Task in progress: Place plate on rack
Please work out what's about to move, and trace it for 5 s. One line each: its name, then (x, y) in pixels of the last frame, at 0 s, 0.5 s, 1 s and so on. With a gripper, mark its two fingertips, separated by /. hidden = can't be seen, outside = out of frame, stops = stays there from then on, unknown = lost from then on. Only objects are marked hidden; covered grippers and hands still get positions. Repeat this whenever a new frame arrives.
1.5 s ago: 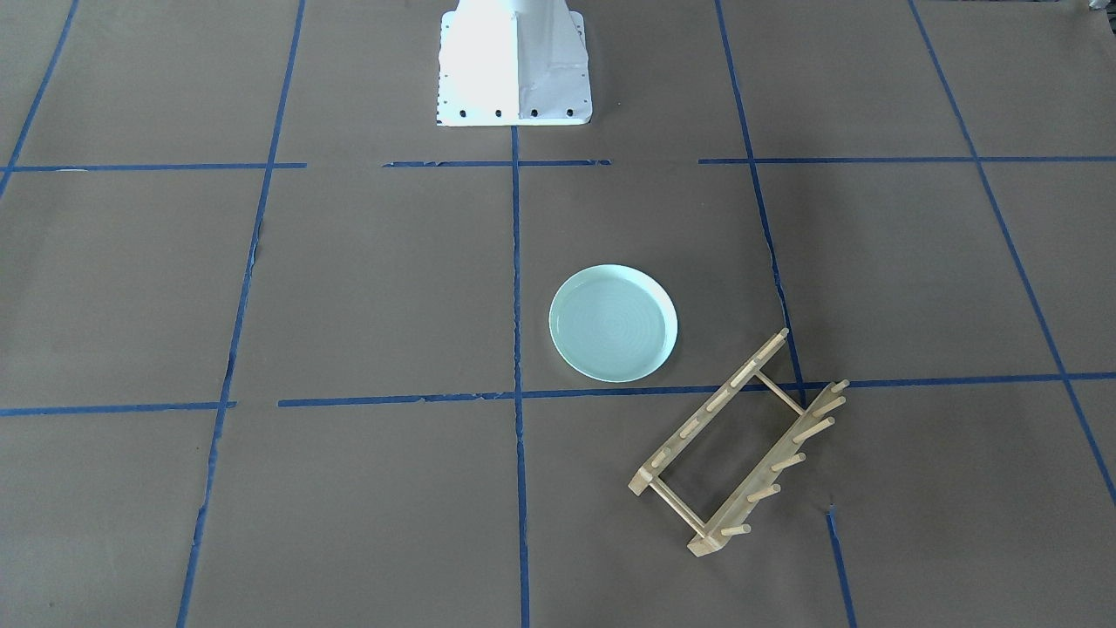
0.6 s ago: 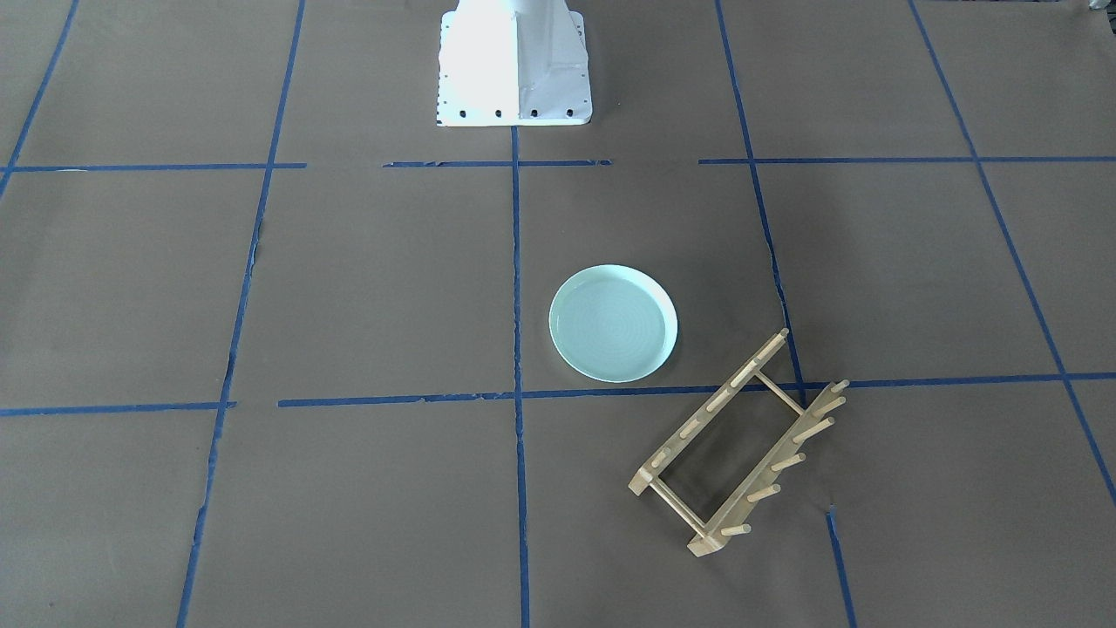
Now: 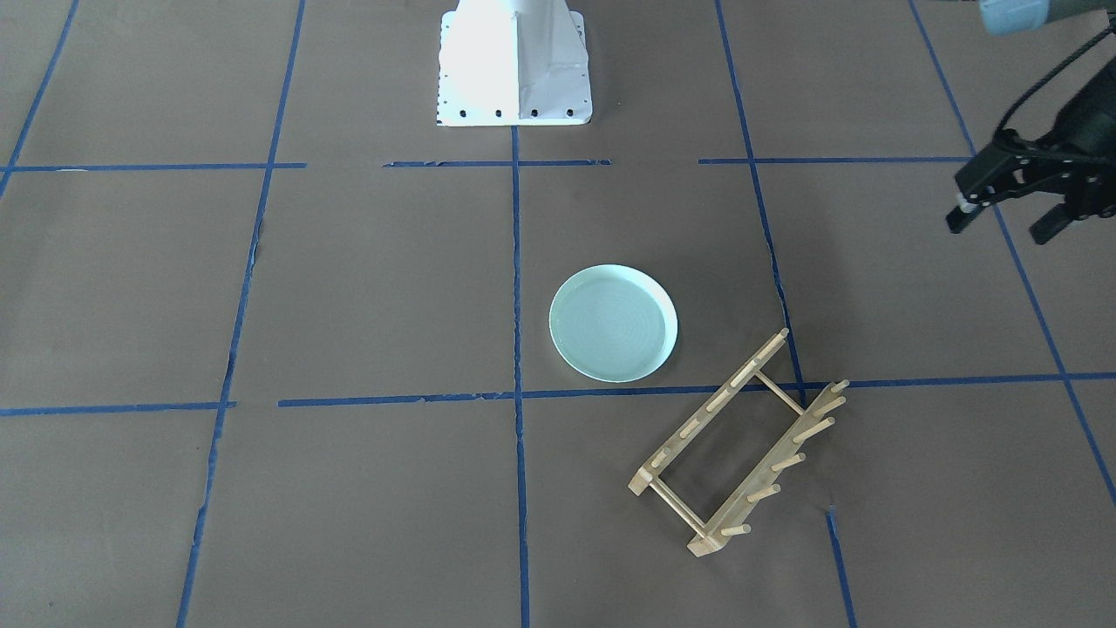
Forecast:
robot's left gripper: (1001, 236)/(923, 226) (769, 219)/(694, 214) (660, 231)/(585, 230) (613, 260)/(546, 265) (586, 294)/(526, 299) (584, 307)/(527, 311) (581, 314)/(531, 317) (571, 318)/(541, 320) (573, 319)/(543, 321) (561, 320)/(552, 321) (548, 305)/(545, 305)

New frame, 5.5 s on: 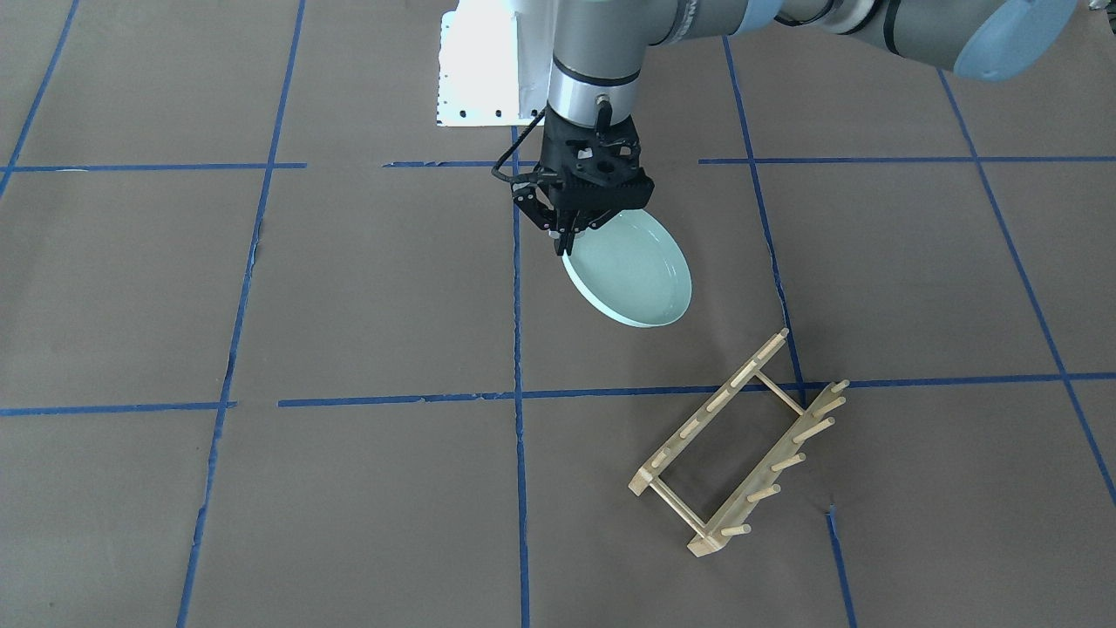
light blue plate: (626, 265) (667, 264) (702, 305) (733, 348) (751, 380) (770, 412) (775, 433) (766, 440) (757, 447) (747, 455) (735, 462)
robot's left gripper: (567, 252)/(564, 252) (623, 246)/(620, 246) (672, 291)/(670, 291) (738, 335)/(738, 335) (805, 413)/(806, 413) (867, 440)/(869, 440) (820, 410)/(822, 410) (799, 416)/(801, 416) (801, 434)/(802, 434) (801, 456)/(802, 456) (787, 460)/(790, 460)

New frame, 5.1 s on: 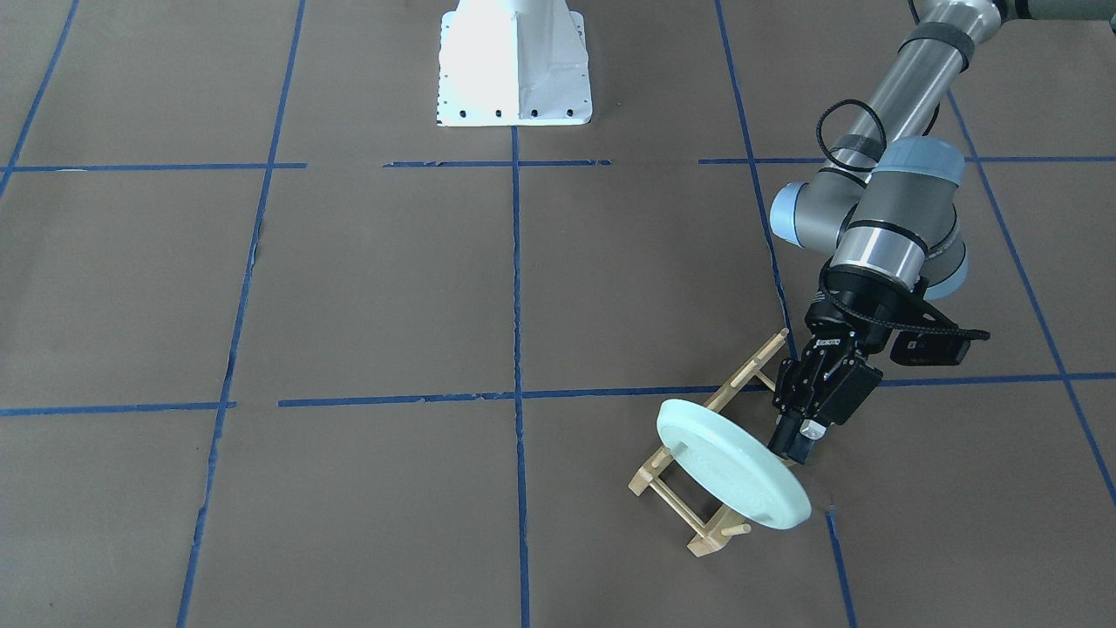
robot's left gripper: (782, 458)/(787, 459) (765, 441)/(804, 450) (777, 435)/(792, 434) (810, 402)/(769, 384) (945, 366)/(868, 345) (1090, 356)/(989, 335) outside/(1113, 324) outside outside outside outside

